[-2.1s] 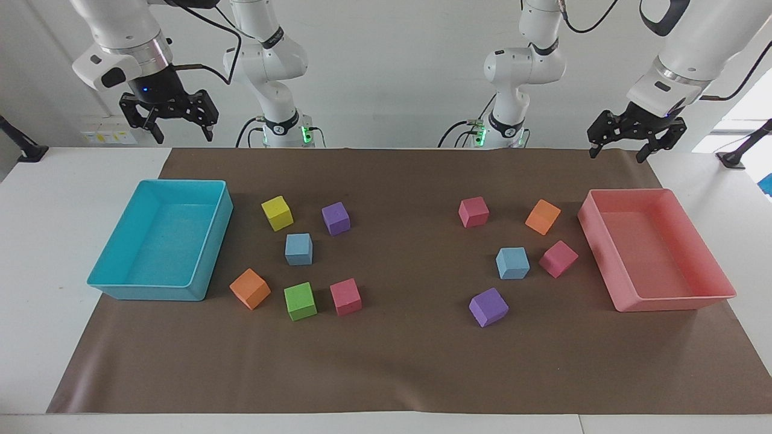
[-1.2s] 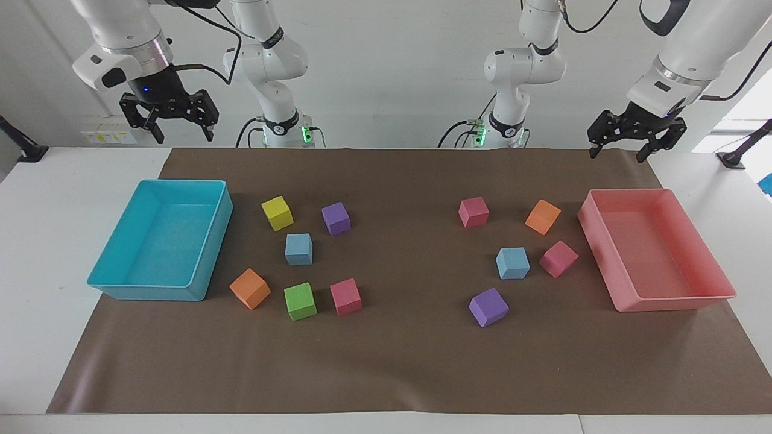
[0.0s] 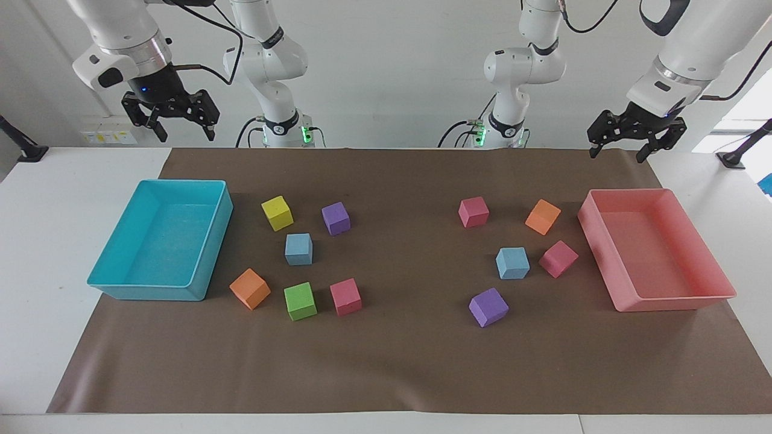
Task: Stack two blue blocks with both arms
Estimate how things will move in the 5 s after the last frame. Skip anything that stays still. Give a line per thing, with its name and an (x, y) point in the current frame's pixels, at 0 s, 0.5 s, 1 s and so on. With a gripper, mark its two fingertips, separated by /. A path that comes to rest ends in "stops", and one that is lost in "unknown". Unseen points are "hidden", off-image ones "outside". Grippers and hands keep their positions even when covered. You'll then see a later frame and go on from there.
robot's right gripper: (165, 138)/(210, 138) (165, 138)/(210, 138) (169, 146)/(213, 145) (176, 158)/(219, 157) (180, 159)/(224, 157) (206, 178)/(248, 176) (250, 238)/(288, 235) (274, 246)/(308, 243) (280, 243)/(312, 241) stops

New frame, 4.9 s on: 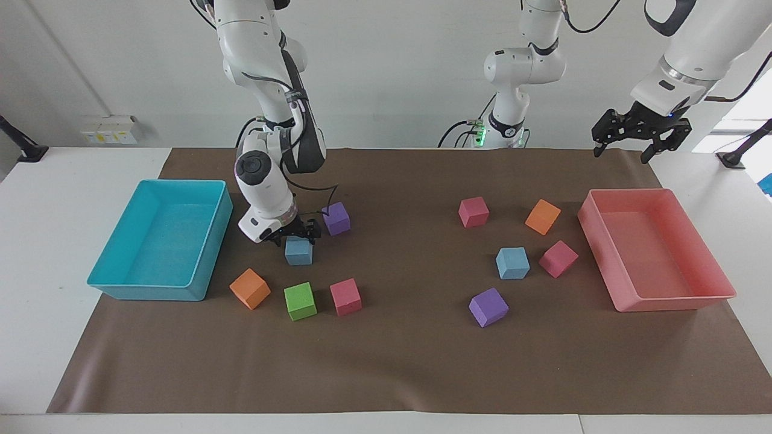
blue block: (299, 250) (298, 250) (295, 251) (292, 246) (315, 237) (354, 249) (399, 256) (409, 256) stops
robot's right gripper: (280, 245)/(312, 243) (282, 245)/(310, 244) (287, 246)/(306, 245) (285, 240)/(304, 239) (304, 231)/(324, 228) (343, 242)/(362, 241) (387, 251)/(406, 250) (396, 251)/(414, 251) stops

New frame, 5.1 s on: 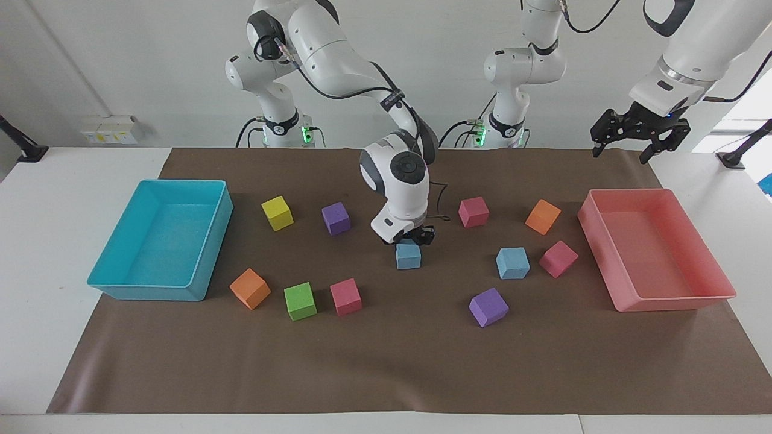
robot's left gripper: (599, 154)/(643, 160) (598, 154)/(642, 160) (598, 154)/(642, 160) (597, 155)/(641, 160) (570, 161)/(615, 170) (543, 197)/(584, 206) (521, 232)/(560, 238) (505, 252)/(540, 257) (500, 258)/(535, 262) stops
robot's right gripper: (397, 250)/(415, 250) (391, 246)/(423, 246) (388, 231)/(422, 230) (361, 241)/(397, 237) (362, 252)/(376, 247) (373, 260)/(373, 260) stops

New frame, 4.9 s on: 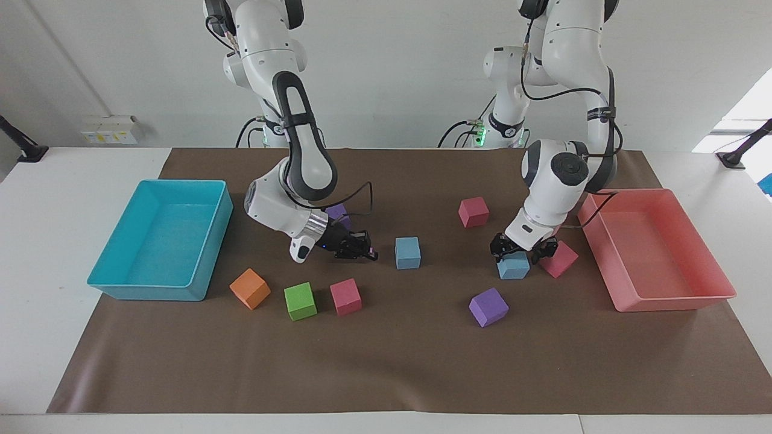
blue block: (513, 263) (513, 263) (513, 260) (507, 249) (483, 236) (434, 229) (417, 234) (412, 239) stops
robot's left gripper: (500, 262)/(533, 263) (504, 264)/(526, 264) (505, 263)/(524, 263) (507, 247)/(527, 247) (475, 234)/(496, 233) (423, 228)/(444, 227) (408, 234)/(428, 233) (402, 240)/(422, 239) stops

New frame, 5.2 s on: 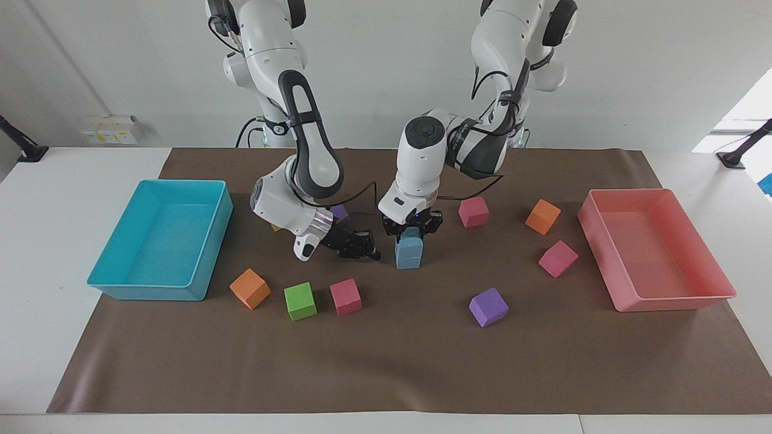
robot's left gripper: (400, 242)/(419, 241) (397, 242)/(421, 241) (392, 241)/(426, 239) (393, 237)/(428, 236) (404, 218)/(440, 217) (443, 209)/(481, 208) (481, 191)/(521, 190) (511, 169)/(553, 173) (556, 161)/(598, 169) (557, 161)/(600, 169) (561, 160)/(604, 168)
robot's right gripper: (379, 258)/(379, 258) (379, 258)/(379, 258) (379, 258)/(379, 258) (377, 259)/(378, 259) (363, 263)/(369, 259) (332, 258)/(360, 245) (286, 243)/(320, 232) (244, 217)/(281, 208) (217, 179)/(256, 171) (197, 158)/(236, 152) (191, 162)/(231, 156)

